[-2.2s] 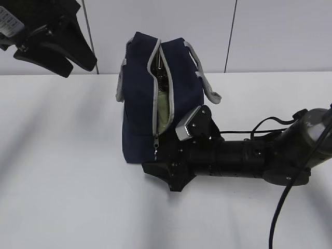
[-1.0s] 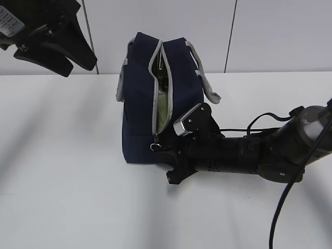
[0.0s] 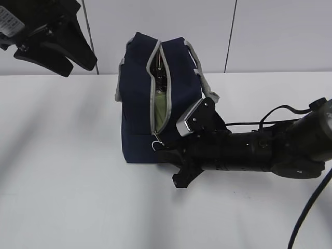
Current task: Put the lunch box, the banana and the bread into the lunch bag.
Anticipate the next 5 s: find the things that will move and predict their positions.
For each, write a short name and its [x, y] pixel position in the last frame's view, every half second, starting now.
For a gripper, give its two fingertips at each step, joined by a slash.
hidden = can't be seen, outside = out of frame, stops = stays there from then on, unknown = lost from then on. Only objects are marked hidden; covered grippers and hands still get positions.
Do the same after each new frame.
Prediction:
robot's left gripper: [73, 71]/[92, 66] [73, 71]/[92, 66] [73, 71]/[92, 66] [75, 67]/[94, 62] [77, 66]/[95, 62] [93, 67]/[109, 64] [101, 68]/[116, 66] [104, 65]/[118, 65] [113, 73]/[125, 73] [123, 68]/[134, 69] [132, 69]/[142, 70]
robot's right gripper: [158, 153]/[158, 153] [162, 159]/[162, 159] [160, 147]/[160, 147] [153, 122]/[153, 122] [149, 97]/[149, 97] [155, 69]/[155, 69] [159, 50]/[159, 50] [167, 46]/[167, 46] [164, 36]/[164, 36] [166, 38]/[166, 38] [166, 38]/[166, 38]

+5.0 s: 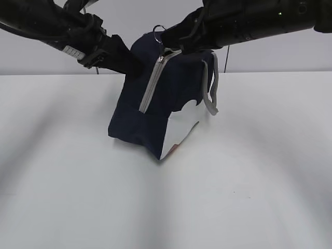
navy lunch bag: [162, 96] [163, 96] [163, 98] [164, 99] [164, 99] [164, 100] [164, 102] [164, 104] [167, 105] [170, 105] [172, 105]
robot's left gripper: [133, 69]/[143, 70] [140, 71]/[145, 71] [143, 73]/[144, 73] [144, 78]/[145, 78] [144, 78]/[144, 78] [144, 79]/[144, 79] [144, 82]/[144, 82] [144, 85]/[144, 85] [157, 86]/[157, 86] [160, 84]/[160, 84] [162, 85]/[162, 85]
robot's right gripper: [166, 38]/[166, 38] [166, 38]/[166, 38] [167, 32]/[167, 32] [169, 34]/[169, 34] [177, 27]/[177, 27] [185, 21]/[185, 21] [188, 20]/[188, 20] [190, 26]/[190, 26] [185, 28]/[185, 28] [194, 23]/[194, 23] [200, 18]/[200, 18]

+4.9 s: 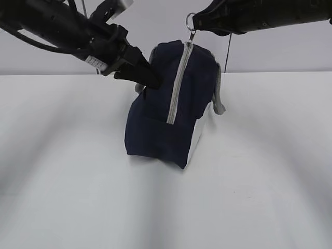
navy lunch bag: [172, 105] [171, 106] [171, 106] [171, 106] [173, 106] [175, 105] [177, 104] [177, 102] [176, 100] [174, 103] [171, 108]
robot's left gripper: [161, 85]/[161, 85] [160, 87]/[160, 87] [160, 88]/[160, 88] [159, 88]/[159, 88] [159, 85]/[159, 85] [168, 85]/[168, 86] [172, 83]/[172, 83] [172, 75]/[172, 75] [171, 73]/[172, 73] [168, 75]/[168, 76] [158, 99]/[158, 100]
robot's right gripper: [200, 21]/[200, 21] [196, 20]/[196, 20] [199, 24]/[199, 24] [198, 25]/[198, 25] [195, 28]/[195, 28] [193, 31]/[193, 31] [202, 31]/[202, 31] [201, 33]/[201, 33] [197, 30]/[197, 30] [193, 33]/[193, 33] [193, 36]/[193, 36]

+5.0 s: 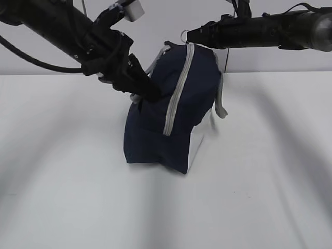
navy lunch bag: [171, 108] [166, 113] stops
robot's left gripper: [159, 98]/[159, 98] [147, 113]/[147, 113] [131, 81]/[141, 84] [131, 23]/[146, 13] [154, 46]/[168, 38] [163, 54]/[173, 50] [168, 55]/[169, 55] [168, 50]/[169, 50] [173, 49]/[174, 49] [174, 47]/[175, 47] [175, 47]/[176, 47]
robot's right gripper: [193, 36]/[193, 36] [192, 39]/[192, 39] [191, 46]/[191, 46] [191, 47]/[191, 47] [191, 47]/[191, 47] [191, 47]/[191, 47] [193, 44]/[193, 44] [193, 41]/[193, 41] [193, 46]/[193, 46] [194, 49]/[194, 49] [193, 54]/[193, 54]

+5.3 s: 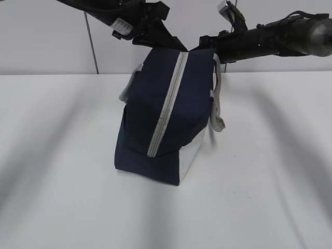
navy lunch bag: [164, 115] [163, 115] [158, 116] [150, 114] [147, 112] stops
robot's left gripper: [175, 47]/[176, 47] [175, 48]/[176, 47] [163, 54]/[169, 53] [121, 55]/[139, 50] [65, 18]/[87, 13] [6, 24]/[29, 19] outside outside stops
robot's right gripper: [193, 57]/[193, 57] [192, 62]/[192, 62] [188, 55]/[196, 58] [188, 23]/[199, 26] [206, 8]/[220, 9] [222, 29]/[241, 24] [215, 53]/[236, 45] [221, 48]/[243, 39] [221, 48]/[244, 39] [247, 77]/[272, 72] [264, 115]/[290, 112]

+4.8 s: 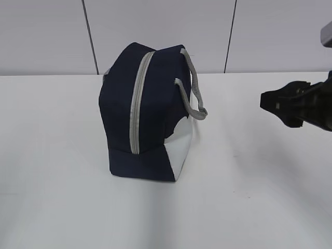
robot's right gripper: [261, 102]/[287, 99] [265, 122]/[290, 117] [271, 144]/[297, 133] [280, 145]/[303, 127] [324, 170]/outside outside stops

